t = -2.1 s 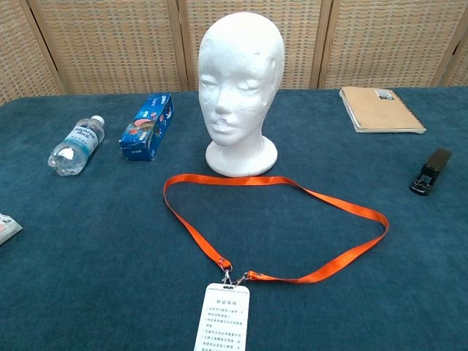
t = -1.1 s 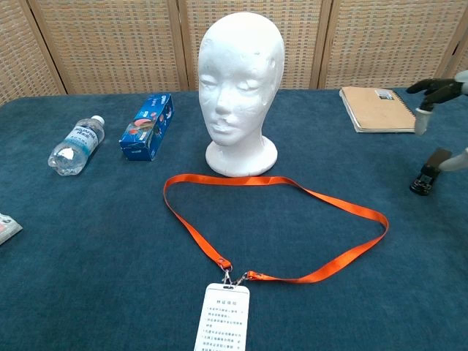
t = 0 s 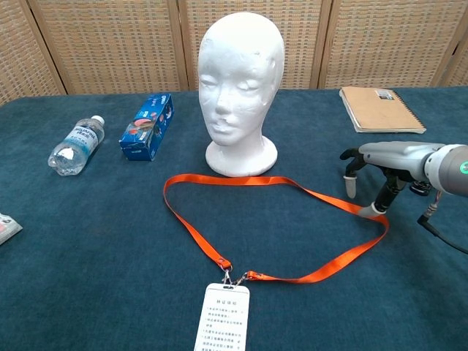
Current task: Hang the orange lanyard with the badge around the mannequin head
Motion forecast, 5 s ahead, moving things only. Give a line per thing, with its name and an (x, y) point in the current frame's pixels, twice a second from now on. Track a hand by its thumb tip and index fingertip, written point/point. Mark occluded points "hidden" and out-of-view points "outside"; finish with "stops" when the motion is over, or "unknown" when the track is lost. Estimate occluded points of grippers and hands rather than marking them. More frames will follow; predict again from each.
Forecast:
orange lanyard with badge: (260, 260) (260, 260) (260, 259) (259, 258) (258, 257) (258, 255) (257, 254) (257, 253) (257, 253) (256, 252) (253, 248)
left robot hand: outside outside outside outside outside (106, 152)/(126, 118) (171, 167)/(185, 154) (183, 181)/(193, 171) (184, 185)/(188, 178) (177, 179)/(179, 175) (163, 170)/(166, 165)
right robot hand: (360, 213)/(352, 196) (363, 219)/(355, 203) (361, 213)/(361, 205) (357, 207)/(359, 201) (355, 195)/(358, 189) (355, 188)/(357, 183) (355, 185)/(357, 179) (356, 183)/(358, 177) (358, 182)/(360, 177) (355, 181)/(357, 176) (351, 173)/(352, 168)

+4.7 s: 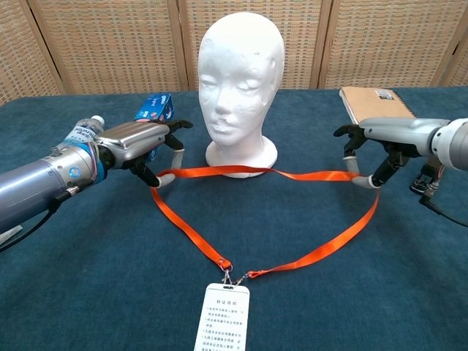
orange lanyard with badge: (255, 251) (251, 246) (246, 232) (232, 190) (229, 132) (226, 111) (225, 101) (227, 99) (220, 136) (215, 164) (216, 165)
left robot hand: (173, 176)/(175, 172) (157, 166)/(159, 160) (146, 137)/(150, 131) (134, 79)/(136, 72) (128, 35)/(129, 28) (129, 8)/(130, 4) (134, 1)/(134, 0) (138, 15)/(140, 11) (139, 32)/(147, 7) (118, 49)/(131, 0) (95, 101)/(119, 38)
right robot hand: (353, 180)/(355, 175) (349, 169)/(350, 163) (353, 153)/(355, 148) (354, 107)/(356, 101) (350, 55)/(352, 48) (339, 9)/(341, 7) outside outside (333, 16)/(322, 0) (358, 28)/(346, 0) (432, 67)/(442, 12)

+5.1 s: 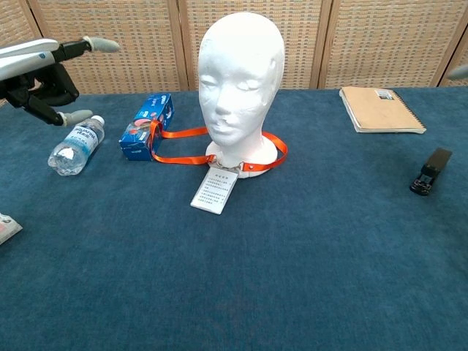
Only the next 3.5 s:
orange lanyard with badge: (216, 165) (216, 165) (216, 165) (217, 168) (218, 183) (227, 213) (230, 219) (230, 219)
left robot hand: (91, 113)/(118, 48) (122, 146)/(168, 129) (165, 182)/(203, 169) (182, 198)/(214, 193) (186, 217)/(221, 216) (200, 251)/(233, 265) (195, 225)/(230, 235) (123, 160)/(160, 129)

